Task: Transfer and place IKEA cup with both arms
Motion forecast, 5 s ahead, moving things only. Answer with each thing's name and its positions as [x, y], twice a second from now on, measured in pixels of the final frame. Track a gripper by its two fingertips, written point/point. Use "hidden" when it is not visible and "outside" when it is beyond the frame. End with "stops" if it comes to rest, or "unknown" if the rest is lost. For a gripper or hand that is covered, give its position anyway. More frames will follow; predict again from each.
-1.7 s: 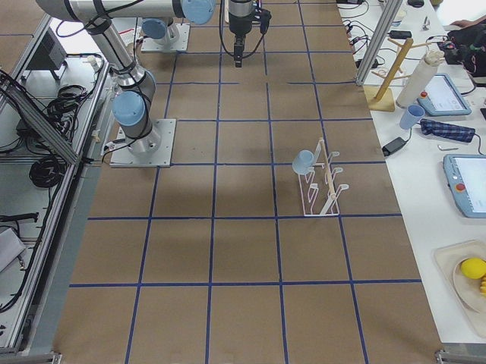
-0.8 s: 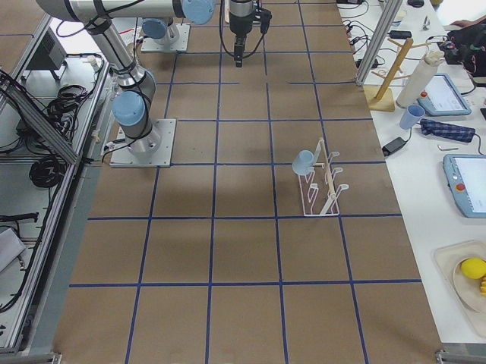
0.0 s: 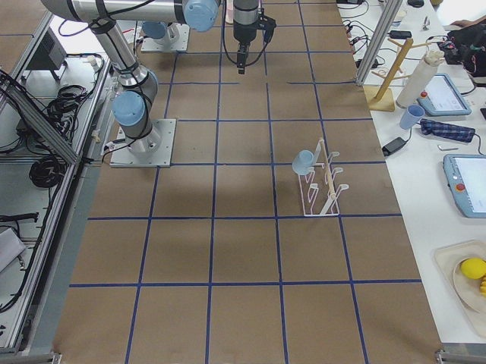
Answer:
robot's right gripper: [245, 57]/[242, 73] [258, 76]/[258, 93] [269, 100]/[273, 118] [278, 122]/[285, 140] [288, 137]/[296, 154] [297, 144]/[306, 162] [300, 147]/[309, 165] [300, 150]/[309, 167] [300, 152]/[308, 168] stops

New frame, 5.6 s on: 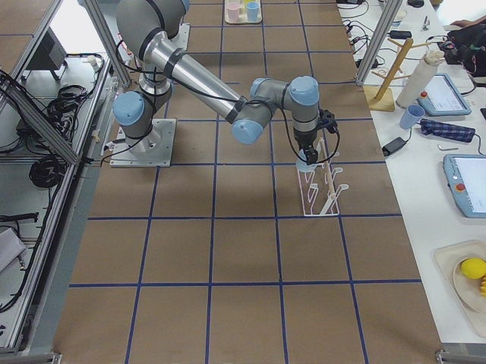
light blue cup: [307, 160] [302, 151] [297, 143] [290, 124] [281, 93] [272, 63] [263, 30] hidden hidden hidden hidden
robot's right gripper: [303, 151]/[310, 164] [300, 147]/[307, 159] [296, 137]/[303, 150] [283, 112]/[290, 125] [275, 76]/[280, 91] [270, 53]/[273, 65] [264, 19]/[266, 34] outside/[269, 9] outside/[270, 3] outside/[265, 2] outside

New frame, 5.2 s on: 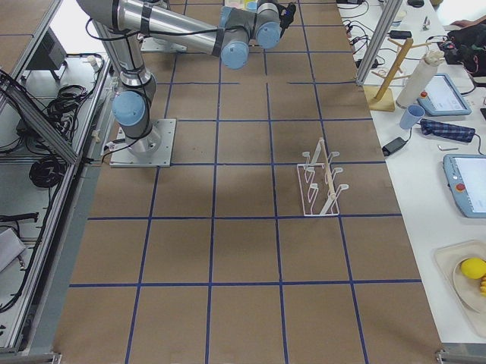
robot's right gripper: outside outside outside outside outside/[263, 1] outside/[275, 13] [285, 15]/[274, 37] [268, 39]/[258, 59] [257, 55]/[252, 70] [246, 54]/[244, 68] [249, 54]/[247, 69]

